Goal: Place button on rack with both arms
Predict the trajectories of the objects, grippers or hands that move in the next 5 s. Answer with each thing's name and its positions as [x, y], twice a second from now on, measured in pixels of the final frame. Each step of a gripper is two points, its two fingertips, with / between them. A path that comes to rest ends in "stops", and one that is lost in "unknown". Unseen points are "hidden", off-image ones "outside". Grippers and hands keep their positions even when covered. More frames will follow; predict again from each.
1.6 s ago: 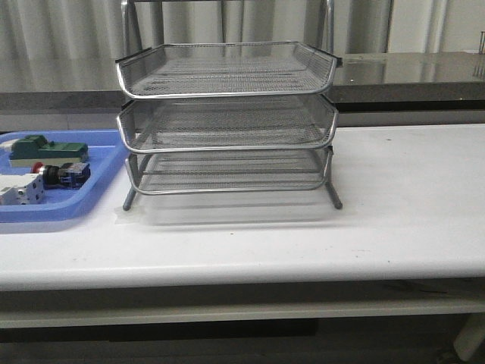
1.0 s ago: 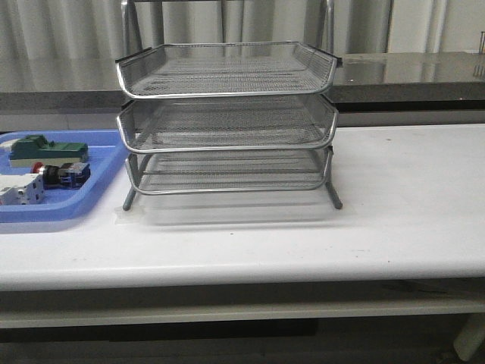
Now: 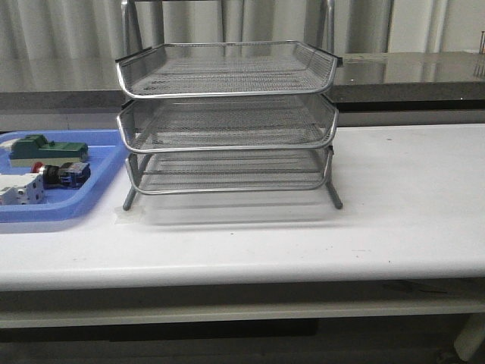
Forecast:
silver mesh tray: [227, 124] [227, 124] [227, 124] [227, 124] [227, 124] [227, 124] [227, 124] [227, 124] [226, 125] [226, 137] [225, 150]
robot's right gripper: outside outside outside outside [386, 81]/[424, 117] [330, 116]/[358, 147] [303, 124]/[327, 152] [301, 136]/[315, 152] [303, 141]/[309, 149] [314, 179]/[320, 188] [329, 197]/[337, 207]

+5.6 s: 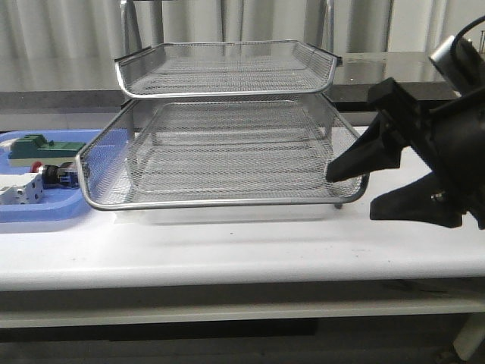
robot's right gripper: [333, 178]/[367, 211] [384, 105]/[424, 130] [464, 62]/outside outside outside outside stops

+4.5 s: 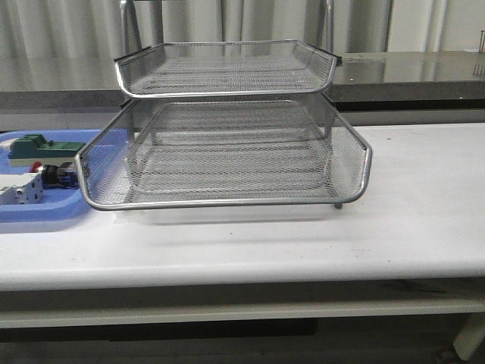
red-capped push button: [61, 175] [61, 175] [61, 175] [61, 175] [61, 175] [61, 175] [61, 173] [59, 160] [56, 147] [54, 96] [46, 36]
robot's left gripper: outside outside outside/[13, 68] [32, 103]/[55, 121] [48, 136]/[63, 156] [54, 155]/[64, 177] [59, 168]/[67, 191] [63, 174]/[69, 190] [63, 164]/[67, 174] [56, 94]/[65, 102] [41, 15]/[55, 22]

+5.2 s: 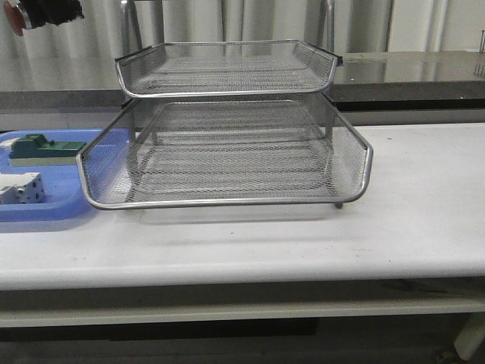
red-capped push button: [43, 12] [39, 19] [151, 47] [209, 144] [212, 156] stops
robot's left gripper: [39, 4]/[53, 11] [38, 17]/[52, 24] [162, 41]/[176, 49] [220, 139]/[233, 150] [217, 142]/[238, 162] [217, 114]/[247, 134] [162, 38]/[194, 49] outside outside outside outside

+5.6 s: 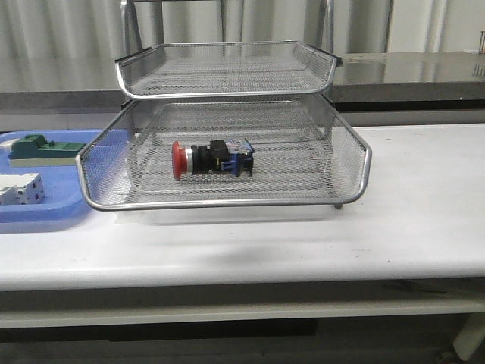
silver mesh tray: [225, 153] [225, 153] [225, 153] [225, 153] [225, 153] [225, 153] [225, 153] [226, 152] [226, 134] [227, 123] [227, 121]
red-capped push button: [212, 158] [212, 158] [212, 158] [212, 158] [212, 158] [212, 158] [212, 158] [214, 157] [214, 136] [217, 125] [217, 122]
robot's right gripper: outside outside outside outside [413, 153]/[413, 153] [310, 244]/[310, 244] [266, 264]/[266, 264] [238, 250]/[238, 250] [259, 212]/[259, 212] [246, 162]/[246, 162] [245, 157]/[245, 157]

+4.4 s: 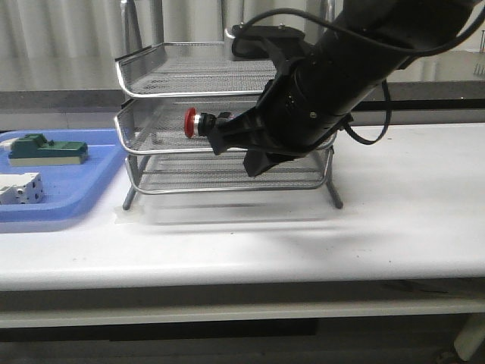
robot's right gripper: [249, 167]/[249, 167] [245, 165]/[245, 165] [297, 113]/[297, 113] [449, 51]/[449, 51] outside outside outside outside outside outside outside

